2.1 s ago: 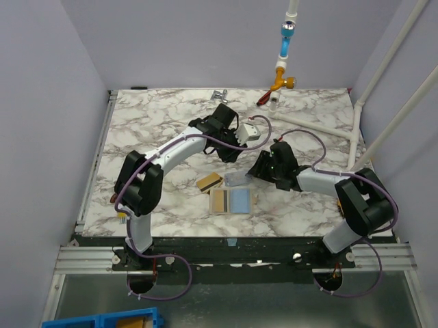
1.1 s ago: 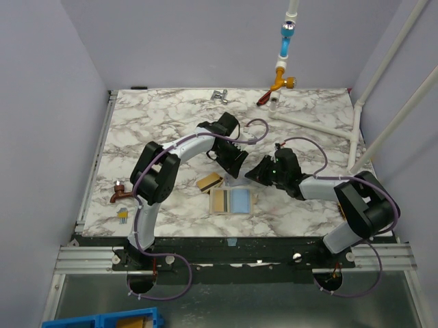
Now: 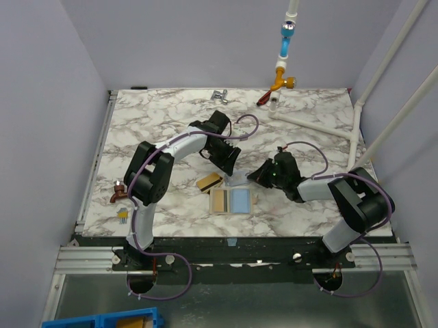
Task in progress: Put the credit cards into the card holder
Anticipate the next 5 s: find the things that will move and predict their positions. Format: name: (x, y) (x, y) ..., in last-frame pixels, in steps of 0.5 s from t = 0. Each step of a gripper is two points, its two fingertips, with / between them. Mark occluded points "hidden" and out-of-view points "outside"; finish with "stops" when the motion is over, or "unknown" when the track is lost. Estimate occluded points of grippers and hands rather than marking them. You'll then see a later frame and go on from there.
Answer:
silver credit card: (237, 178) (238, 177) (238, 176) (239, 176) (239, 176) (239, 176) (238, 176) (237, 174) (238, 170) (240, 169) (241, 167)
robot's left gripper: (225, 170)/(231, 175) (225, 171)/(231, 175) (228, 170)/(234, 174) (230, 171)/(236, 175) (229, 174)/(236, 177) (228, 174)/(235, 176) (229, 173)/(236, 175) (226, 175)/(233, 177) (226, 172)/(233, 174) (232, 169)/(239, 170) (238, 170)/(239, 170)

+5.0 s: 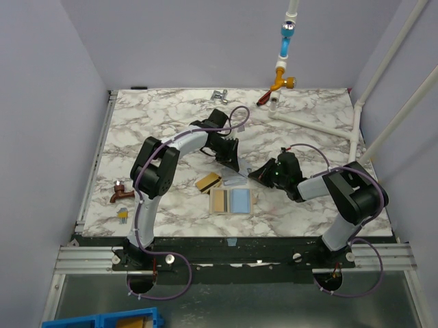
silver credit card: (241, 167) (245, 168) (242, 178) (238, 184) (238, 186) (242, 194) (247, 202) (252, 204) (255, 202) (255, 202) (251, 202)
robot's left gripper: (238, 170)/(239, 170) (241, 170)/(241, 170) (233, 182)/(233, 182) (230, 188)/(230, 188) (230, 188)/(230, 188) (229, 188)/(229, 188) (222, 189)/(224, 191) (211, 193)/(214, 196) stops
robot's right gripper: (250, 176)/(250, 176) (249, 158)/(258, 160) (243, 157)/(249, 152) (242, 172)/(244, 169) (237, 180)/(237, 180) (236, 184)/(236, 184) (246, 198)/(246, 198) (256, 201)/(256, 201) (257, 197)/(257, 197) (256, 199)/(256, 199) (253, 199)/(253, 199)

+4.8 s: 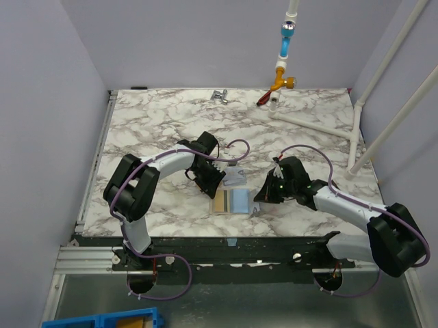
silver credit card: (254, 203) (247, 200) (241, 198) (235, 198) (238, 195) (244, 197) (249, 198) (251, 199) (259, 198) (260, 194) (254, 192)
robot's left gripper: (212, 195)/(214, 197) (212, 195)/(214, 197) (213, 197)/(214, 199) (213, 200)/(214, 202) (217, 186)/(218, 188) (222, 190)/(223, 192) (225, 203)/(225, 205) (226, 204)/(226, 206) (225, 189)/(226, 191) (226, 199)/(227, 201) (225, 193)/(226, 195)
robot's right gripper: (255, 199)/(255, 199) (251, 198)/(251, 198) (242, 194)/(242, 194) (236, 195)/(236, 195) (240, 191)/(240, 191) (246, 196)/(246, 196) (252, 195)/(252, 195) (253, 197)/(253, 197) (262, 195)/(262, 195) (267, 196)/(267, 196) (254, 190)/(254, 190)

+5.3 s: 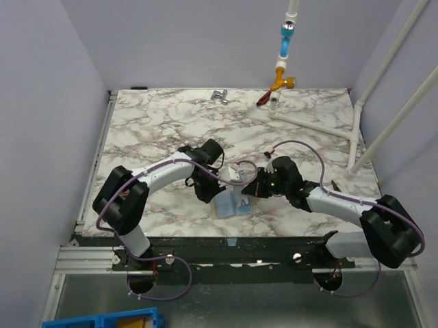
silver credit card: (242, 195) (241, 199) (244, 202) (246, 205) stops
open card holder with blue sleeves: (233, 204) (234, 205) (237, 207) (241, 208) (241, 208) (241, 208) (241, 208) (242, 208) (244, 207) (247, 207) (248, 207)
robot's left gripper: (208, 199)/(209, 202) (208, 200)/(209, 203) (215, 204)/(215, 207) (217, 208)/(217, 210) (217, 209)/(217, 211) (217, 210)/(218, 212) (217, 210)/(218, 212) (217, 210)/(217, 212) (218, 210)/(218, 212) (217, 203)/(217, 204) (225, 200)/(225, 202)
robot's right gripper: (243, 191)/(243, 191) (241, 197)/(241, 197) (244, 200)/(244, 200) (246, 201)/(246, 201) (246, 203)/(246, 203) (247, 205)/(247, 205) (244, 205)/(244, 205) (243, 204)/(243, 204) (241, 201)/(249, 203) (245, 202)/(252, 203) (245, 202)/(251, 203)

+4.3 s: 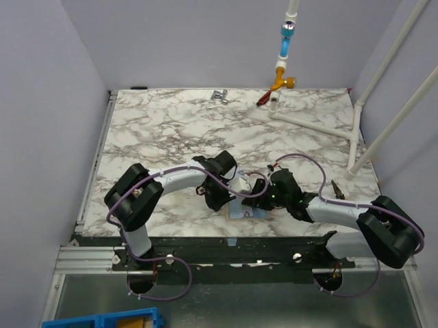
robot's left gripper: (217, 209)/(218, 210) (223, 202)/(224, 204) (225, 197)/(226, 199) (228, 198)/(229, 199) (228, 195)/(229, 196) (225, 199)/(226, 200) (226, 203)/(226, 204) (226, 206)/(226, 207) (228, 200)/(228, 201) (228, 203)/(229, 203) (227, 207)/(228, 207)

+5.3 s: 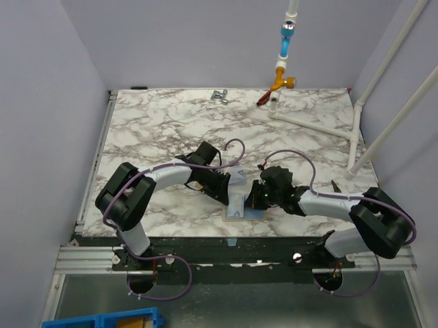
robot's left gripper: (228, 203)/(229, 203) (226, 181)/(228, 185) (236, 155)/(243, 166) (258, 160)/(265, 169) (260, 171)/(270, 178) (259, 173)/(269, 178) (261, 160)/(267, 165) (254, 172)/(255, 175) (257, 172)/(261, 178) (261, 168)/(266, 173) (265, 171)/(270, 175)
robot's right gripper: (244, 205)/(244, 205) (254, 170)/(262, 171) (283, 164)/(295, 170) (289, 170)/(300, 177) (283, 170)/(292, 178) (280, 172)/(286, 178) (285, 176)/(290, 181) (284, 173)/(290, 179) stops

